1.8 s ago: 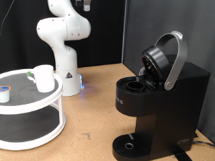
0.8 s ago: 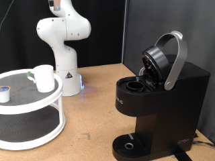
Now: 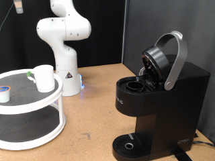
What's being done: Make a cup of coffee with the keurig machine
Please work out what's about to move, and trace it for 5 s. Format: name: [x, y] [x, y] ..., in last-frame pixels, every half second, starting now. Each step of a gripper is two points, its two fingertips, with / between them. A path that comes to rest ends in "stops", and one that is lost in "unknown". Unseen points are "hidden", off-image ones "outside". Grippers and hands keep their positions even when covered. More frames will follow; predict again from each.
white robot gripper: [20, 13]/[20, 9] [17, 14]/[18, 10] [6, 34]/[9, 27] [3, 46]/[6, 39] [1, 60]/[4, 52] [0, 76]/[1, 67] [0, 85]/[0, 76] [0, 92]/[0, 82] [0, 96]/[1, 86] [1, 97]/[4, 88] [3, 96]/[5, 90]

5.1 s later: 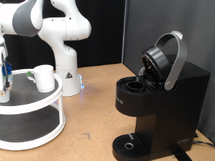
white coffee pod with orange and blue top: [3, 94] [3, 83] [0, 73] [21, 64] [38, 57] [59, 52] [74, 50] [90, 48] [113, 47] [117, 45] [123, 57]
white robot gripper: [3, 96]/[5, 90] [2, 83]/[4, 78] [0, 73]/[2, 68] [18, 63]/[21, 59] [33, 56]/[36, 52] [55, 51]/[56, 48] [71, 49]/[72, 45] [89, 48]/[88, 44] [114, 47]/[111, 43] [118, 45]/[114, 42] [126, 57]/[121, 53]

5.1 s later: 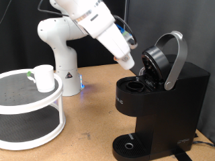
white coffee pod with orange and blue top: [125, 60] [130, 68] [132, 75] [132, 81] [134, 83] [135, 84] stops
white robot gripper: [127, 60]/[123, 56] [133, 68]/[128, 63] [135, 75]/[130, 70] [136, 81]/[131, 76] [137, 84]/[132, 78] [140, 91]/[130, 79] [140, 86]/[129, 74] [138, 81]/[128, 70] [132, 76]/[123, 65] [121, 56]/[113, 47] [120, 43]/[112, 36]

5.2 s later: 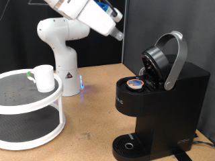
white robot gripper: [121, 39]/[113, 32] [141, 26]/[129, 21] [161, 14]/[144, 10] [178, 9]/[158, 6] [190, 14]/[169, 10] [200, 20]/[178, 14] [199, 26]/[182, 21] [190, 31]/[186, 29] [189, 32]/[186, 31] [185, 34]/[182, 32] [179, 34]/[177, 33]

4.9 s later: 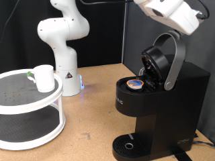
black Keurig lid with silver handle: [163, 61] [159, 61] [153, 63] [158, 62] [164, 61] [164, 61] [164, 61] [164, 61] [162, 61] [158, 61] [153, 62]
white robot gripper: [181, 34]/[178, 33] [169, 36]/[167, 35] [156, 39]/[153, 38] [147, 46]/[145, 45] [148, 41]/[146, 40] [166, 21]/[163, 20] [181, 20]/[178, 19] [186, 29]/[183, 28] [179, 34]/[177, 32] [172, 35]/[169, 34] [159, 38]/[157, 37]

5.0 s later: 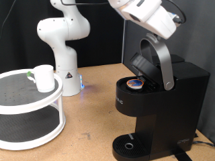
black Keurig lid with silver handle: [153, 62] [150, 65] [149, 67] [148, 68] [147, 70] [145, 74] [144, 78] [144, 79] stops
white robot gripper: [159, 38]/[157, 37] [148, 45]/[146, 44] [144, 47]/[142, 46] [141, 50]/[139, 49] [138, 53]/[135, 51] [132, 59]/[130, 57] [126, 67]/[123, 65] [124, 70]/[122, 69] [121, 77]/[119, 75] [123, 70]/[121, 69] [127, 55]/[125, 54]

